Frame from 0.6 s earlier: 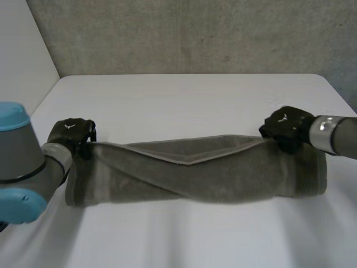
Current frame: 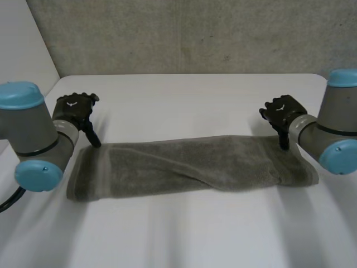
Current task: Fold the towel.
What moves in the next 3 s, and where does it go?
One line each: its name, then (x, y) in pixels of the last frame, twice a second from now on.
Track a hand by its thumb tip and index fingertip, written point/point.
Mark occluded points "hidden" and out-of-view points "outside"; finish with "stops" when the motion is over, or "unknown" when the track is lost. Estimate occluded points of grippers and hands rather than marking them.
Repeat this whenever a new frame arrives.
gray towel: (191, 166) (197, 166) (204, 167) (210, 167) (197, 171) (184, 174) (176, 176)
left robot hand: (98, 146)/(98, 99) (100, 148)/(101, 99) (101, 151)/(103, 99) (103, 154)/(106, 98) (110, 152)/(115, 95) (118, 150)/(124, 92) (122, 149)/(129, 90)
right robot hand: (285, 149)/(262, 115) (258, 137)/(239, 111) (231, 126)/(215, 106) (204, 114)/(191, 102) (202, 128)/(189, 114) (201, 142)/(186, 127) (200, 151)/(185, 134)

